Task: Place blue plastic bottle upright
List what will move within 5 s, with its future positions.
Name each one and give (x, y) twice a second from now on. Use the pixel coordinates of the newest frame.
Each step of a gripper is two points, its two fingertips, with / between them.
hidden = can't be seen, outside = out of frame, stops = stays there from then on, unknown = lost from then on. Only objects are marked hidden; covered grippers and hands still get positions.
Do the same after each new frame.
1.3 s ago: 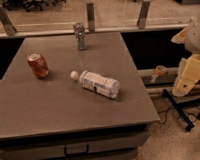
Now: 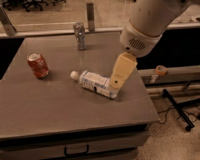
clear plastic bottle with blue label: (97, 84) (97, 84) (97, 84) (97, 84) (97, 84) (94, 85) (93, 84) (95, 74) (95, 63) (94, 53) (91, 52)
robot gripper with yellow fingers: (112, 91)/(125, 42) (88, 99)/(99, 49) (76, 104)/(87, 55) (74, 103)/(87, 56) (77, 101)/(88, 64) (80, 93)/(85, 77) (80, 91)/(84, 76) (80, 78)/(86, 64) (82, 66)/(87, 52) (83, 56)/(87, 42) (81, 55)/(85, 42)

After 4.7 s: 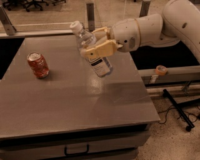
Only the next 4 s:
clear plastic bottle with blue label: (92, 51) (91, 55) (91, 62) (90, 65) (89, 68) (90, 68) stops
robot gripper with yellow fingers: (82, 53)/(86, 40) (81, 58)/(85, 45) (81, 64)/(85, 52) (82, 67)/(86, 54) (83, 69)/(87, 57) (89, 74)/(88, 54) (94, 79)/(89, 51) (104, 85)/(94, 45) (111, 83)/(99, 42)

